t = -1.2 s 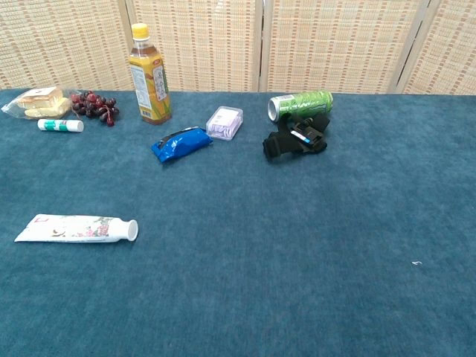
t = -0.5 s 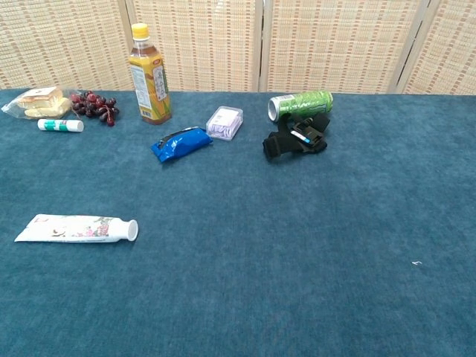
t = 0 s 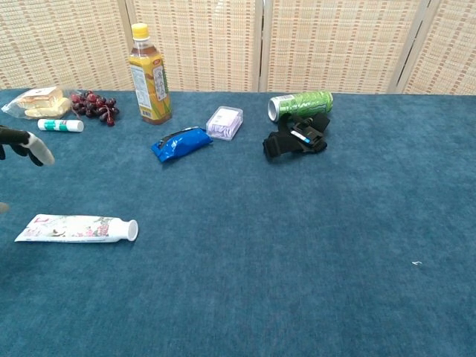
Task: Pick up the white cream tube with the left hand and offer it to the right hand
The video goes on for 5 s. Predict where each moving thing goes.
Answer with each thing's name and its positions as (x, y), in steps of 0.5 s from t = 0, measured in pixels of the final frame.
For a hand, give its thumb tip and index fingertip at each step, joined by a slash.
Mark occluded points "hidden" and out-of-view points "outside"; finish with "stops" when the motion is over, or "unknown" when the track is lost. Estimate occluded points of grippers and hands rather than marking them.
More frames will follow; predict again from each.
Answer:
white floral cream tube: (77, 229) (77, 229) (77, 230) (75, 234) (75, 235) (74, 229) (73, 206) (91, 170) (122, 145) (147, 146) (164, 145)
left robot hand: (8, 208)/(51, 163) (52, 228)/(88, 190) (61, 247)/(94, 213) (67, 251)/(95, 221) (69, 250)/(93, 224) (71, 241)/(88, 217) (77, 215)/(87, 193) (97, 179)/(106, 155) (126, 157)/(136, 129) (151, 158)/(162, 128) (168, 156)/(179, 127)
right robot hand: outside outside outside outside outside outside outside outside (428, 112)/(361, 56) (338, 149)/(274, 97) (302, 166)/(241, 119)

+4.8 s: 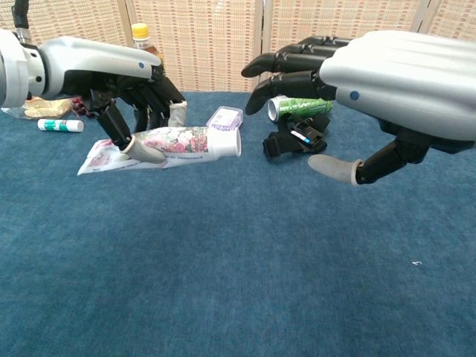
white floral cream tube: (160, 147) (168, 143) (172, 142) (166, 141) (163, 139) (160, 136) (157, 135) (153, 137) (145, 144) (131, 170) (130, 187)
left robot hand: (164, 158)/(176, 129) (173, 154)/(185, 124) (180, 153)/(190, 124) (178, 152)/(187, 123) (177, 149)/(186, 120) (176, 145)/(184, 118) (175, 146)/(183, 118) (173, 148)/(182, 119) (162, 155)/(170, 128) (139, 176)/(150, 156) (118, 175)/(138, 162)
right robot hand: (310, 161)/(248, 112) (292, 172)/(233, 126) (289, 174)/(232, 130) (297, 178)/(241, 136) (303, 181)/(247, 139) (305, 182)/(252, 142) (306, 184)/(255, 145) (311, 176)/(262, 138) (345, 152)/(294, 113) (421, 120)/(368, 73) (463, 108)/(417, 60)

